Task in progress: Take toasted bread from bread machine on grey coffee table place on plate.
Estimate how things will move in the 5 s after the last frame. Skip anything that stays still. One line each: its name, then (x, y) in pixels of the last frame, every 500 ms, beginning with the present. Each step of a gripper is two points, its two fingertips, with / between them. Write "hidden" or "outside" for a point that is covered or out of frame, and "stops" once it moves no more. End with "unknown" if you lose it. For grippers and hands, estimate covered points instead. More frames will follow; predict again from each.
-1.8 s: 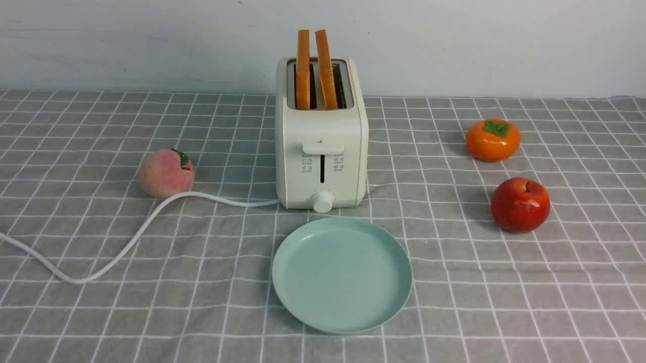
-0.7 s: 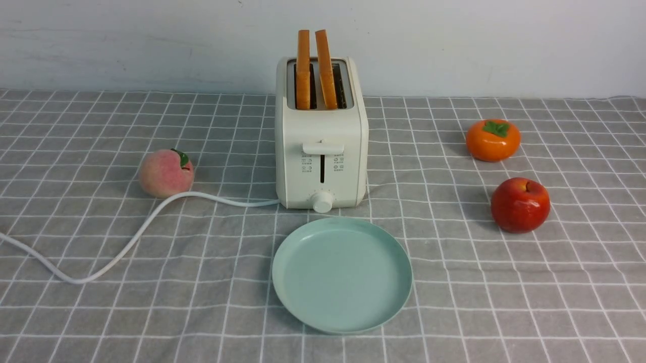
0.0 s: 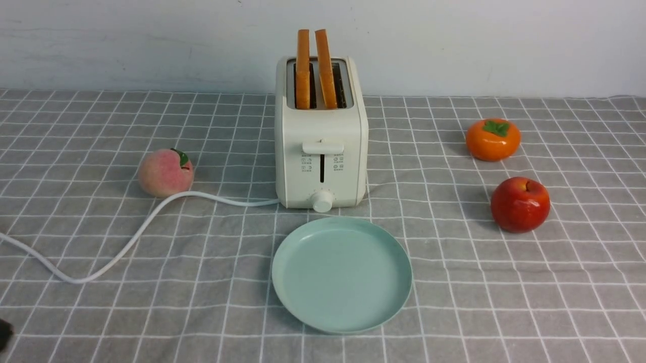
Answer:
toasted bread slice: (303, 79) (303, 79) (303, 79) (303, 79) (302, 78) (299, 66) (292, 65) (305, 136) (333, 249) (323, 272) (318, 279)
robot's left gripper: outside outside (125, 210)/(125, 210) (255, 74)/(255, 74) (276, 75)/(310, 66) (292, 82)/(300, 80) outside (310, 200)/(317, 197) (310, 245)/(320, 238) (273, 269)/(295, 266) (240, 236)/(246, 235)
robot's right gripper: outside outside outside outside (644, 298)/(645, 298) (643, 291)/(645, 291) (643, 285)/(645, 285) (642, 279)/(645, 280) (642, 275)/outside (642, 268)/outside (614, 192)/(619, 193)

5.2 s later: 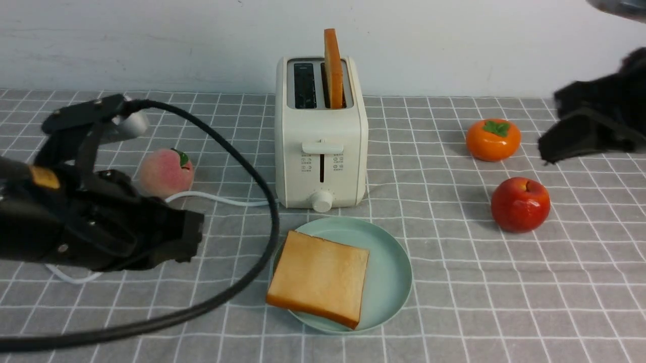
toasted bread slice: (334, 77) hidden hidden hidden (600, 127) (341, 242) (336, 233) (344, 249) (349, 260) stops
robot's left gripper: (192, 244)/(192, 244) (89, 332)/(89, 332) outside outside outside outside outside outside outside outside outside
robot's right gripper: (536, 147)/(541, 148) (349, 63)/(383, 60) (334, 74)/(343, 72) outside (638, 116)/outside (363, 201)/(369, 204) (355, 225)/(361, 230) (363, 256)/(388, 266) (494, 197)/(535, 193) outside outside

